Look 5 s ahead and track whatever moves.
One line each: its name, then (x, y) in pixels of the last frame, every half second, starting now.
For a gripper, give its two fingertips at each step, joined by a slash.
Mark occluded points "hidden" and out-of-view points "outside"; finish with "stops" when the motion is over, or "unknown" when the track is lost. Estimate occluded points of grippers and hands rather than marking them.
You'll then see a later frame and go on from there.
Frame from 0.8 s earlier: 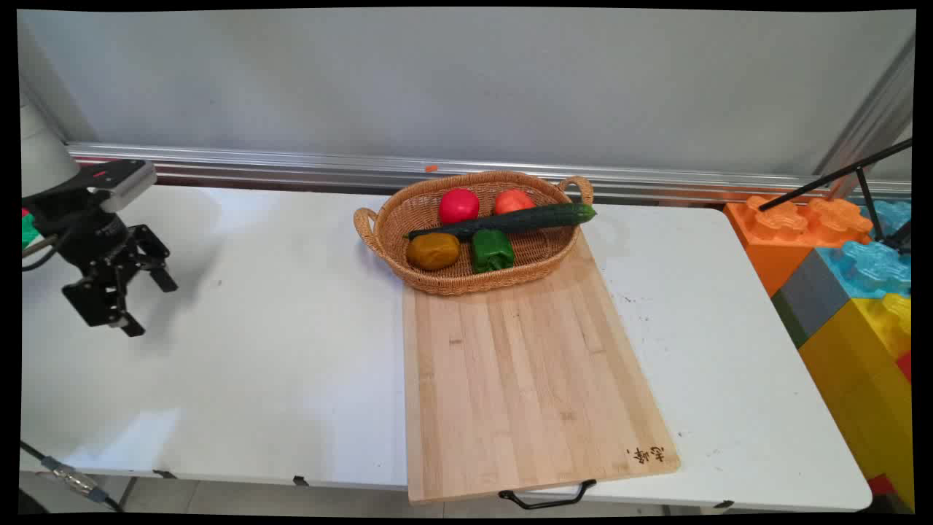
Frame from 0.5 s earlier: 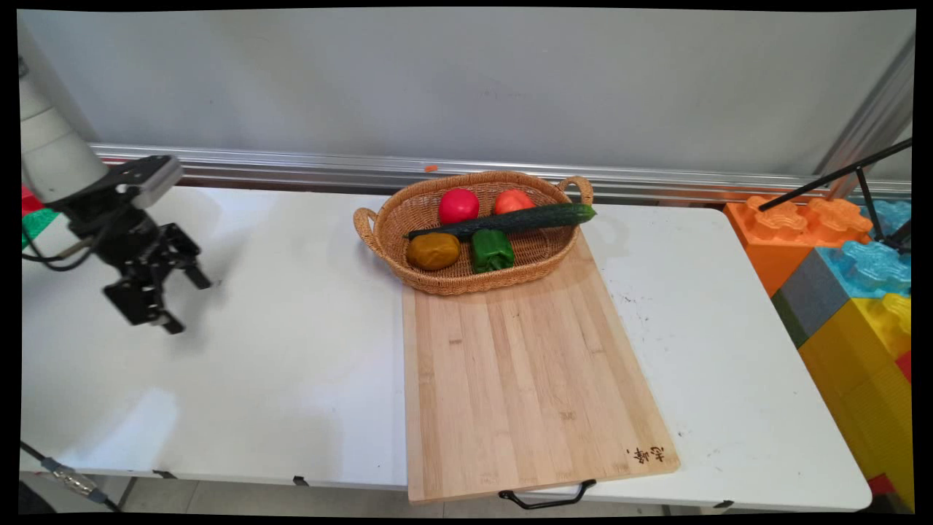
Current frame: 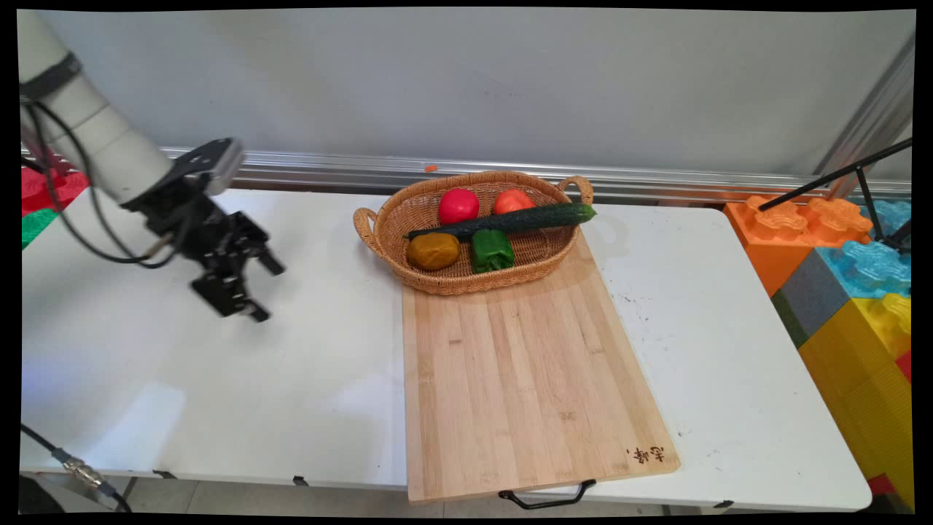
yellow-brown potato: (433, 251) (433, 251) (433, 251) (433, 251) (433, 251) (433, 252) (430, 247) (439, 244) (474, 254) (509, 265) (524, 289)
robot gripper: (264, 316)/(280, 270) (355, 284)/(358, 236) (409, 254)/(403, 206) (428, 245)/(416, 199) (440, 259)/(426, 218) (449, 267)/(435, 231) (449, 262)/(437, 232) (457, 258)/(446, 232) (495, 268)/(481, 239) (533, 278)/(516, 247) (547, 303)/(530, 271)

